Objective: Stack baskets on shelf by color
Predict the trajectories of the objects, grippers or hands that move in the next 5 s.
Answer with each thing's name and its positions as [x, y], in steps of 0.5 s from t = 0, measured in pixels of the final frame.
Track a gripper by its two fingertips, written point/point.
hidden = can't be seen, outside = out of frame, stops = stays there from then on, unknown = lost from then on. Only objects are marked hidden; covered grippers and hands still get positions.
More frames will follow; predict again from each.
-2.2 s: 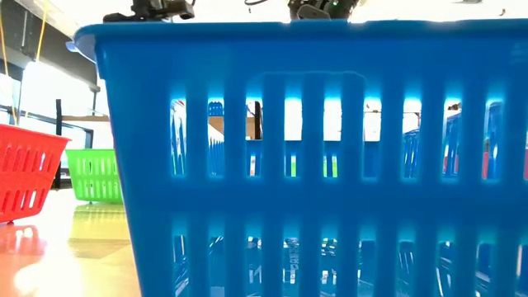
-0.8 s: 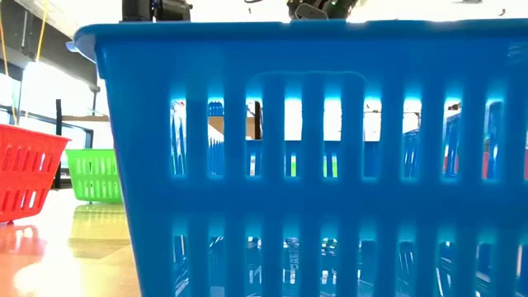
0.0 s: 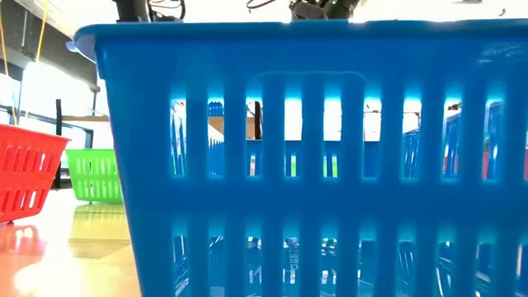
green plastic basket: [116, 176] [116, 176] [116, 176] [116, 176] [116, 176] [116, 176] [116, 176] [116, 176] [116, 176] [113, 176] [97, 150]
left gripper: [134, 91]/[148, 91] [128, 67]/[151, 67] [132, 54]/[157, 54] [126, 47]/[150, 47] [123, 43]/[156, 43] [116, 60]/[158, 60] [107, 83]/[157, 83] [105, 139]/[158, 139] [99, 181]/[144, 181] [111, 180]/[119, 180] [95, 144]/[102, 143]
right gripper: [301, 76]/[309, 76] [300, 76]/[313, 76] [299, 76]/[315, 76] [295, 72]/[314, 72] [293, 70]/[314, 70] [305, 68]/[326, 68] [320, 66]/[342, 66] [326, 66]/[348, 66] stops

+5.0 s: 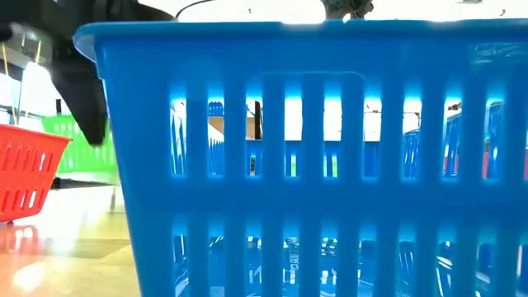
green plastic basket: [97, 150] [74, 89] [69, 67] [86, 62] [103, 59] hidden hidden [111, 81] [112, 94] [116, 99] [115, 100]
left gripper: [95, 144]/[102, 143] [66, 73]/[73, 72] [57, 58]/[63, 56] [74, 56]/[80, 55] [98, 55]/[103, 55] [111, 57]/[116, 57] [108, 66]/[113, 66] [104, 80]/[109, 80] [103, 94]/[108, 94] [106, 101]/[111, 101] [105, 102]/[110, 102]

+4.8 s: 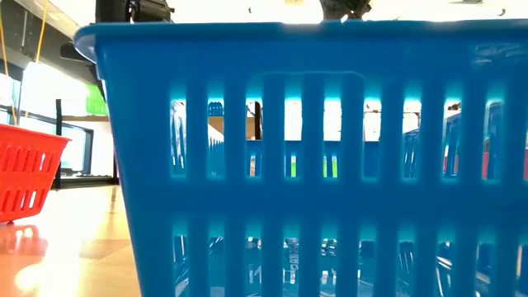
left gripper: [106, 101]/[111, 101] [104, 102]/[109, 102] [103, 102]/[110, 102] [102, 99]/[116, 99] [100, 79]/[122, 79] [100, 71]/[123, 71] [107, 58]/[130, 58] [117, 46]/[136, 45] [125, 48]/[143, 46] [121, 49]/[137, 46] [124, 53]/[139, 48]
right gripper: [326, 66]/[348, 66] [326, 66]/[348, 66] [326, 66]/[348, 66] [326, 66]/[348, 66] [326, 66]/[348, 66] [327, 67]/[350, 67] [339, 72]/[366, 72] [355, 89]/[390, 89] [356, 109]/[406, 111] [359, 94]/[408, 96] [384, 91]/[439, 93]

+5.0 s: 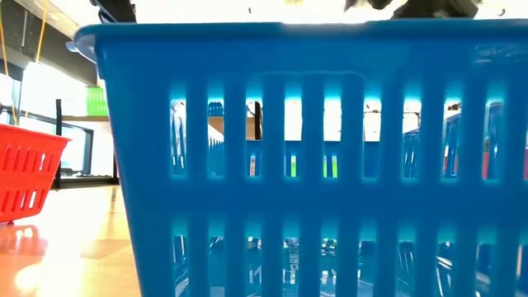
blue plastic basket: [312, 161] [312, 161] [312, 161] [312, 161] [366, 128] [319, 57] [242, 26] [208, 35] [229, 36] [244, 29] [242, 41]
left gripper: [124, 53]/[139, 48] [118, 54]/[133, 47] [113, 55]/[127, 46] [107, 56]/[120, 45] [115, 58]/[120, 38] [122, 60]/[123, 32] [125, 61]/[125, 30] stops
right gripper: [386, 91]/[441, 92] [384, 118]/[441, 119] [383, 145]/[441, 145] [381, 172]/[441, 172] [385, 172]/[409, 173] [345, 92]/[350, 99] [288, 43]/[283, 58] [250, 50]/[243, 64] [259, 44]/[260, 51] [270, 38]/[268, 43] [268, 48]/[266, 54]

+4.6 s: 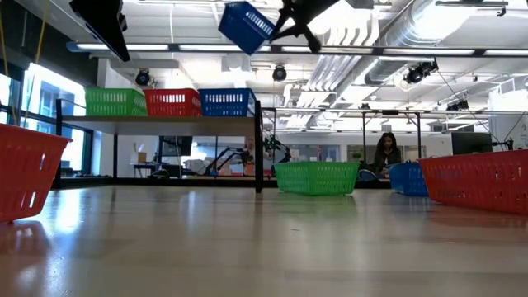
blue plastic basket: [247, 27] [241, 45] [236, 62] [233, 76] [232, 84] [232, 92] [232, 98] stops
right gripper: [271, 36]/[269, 41] [267, 51]/[265, 57] [263, 66]/[261, 74] [259, 76]/[259, 85] [258, 79]/[259, 88] [257, 82]/[260, 91] [252, 84]/[260, 89] [257, 60]/[265, 65] [253, 65]/[259, 69] [250, 70]/[255, 74] [250, 77]/[255, 81]

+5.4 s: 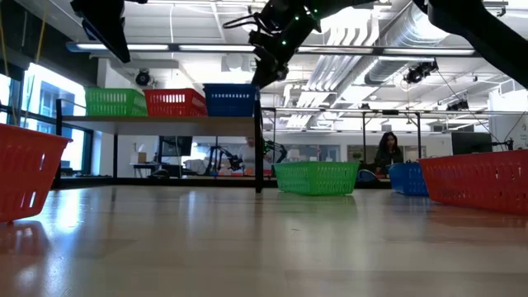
left gripper: [126, 63]/[127, 51] [123, 62]/[125, 53] [120, 61]/[124, 55] [116, 60]/[121, 57] [109, 61]/[114, 58] [102, 61]/[108, 59] [66, 61]/[69, 59] [29, 62]/[31, 60] [0, 67]/[0, 65] [0, 94]/[0, 91] [0, 111]/[0, 107]
right gripper: [252, 86]/[257, 90] [260, 83]/[265, 86] [268, 81]/[274, 83] [282, 78]/[288, 79] [320, 72]/[325, 73] [358, 65]/[363, 67] [363, 67]/[368, 68] [368, 68]/[373, 70] stops

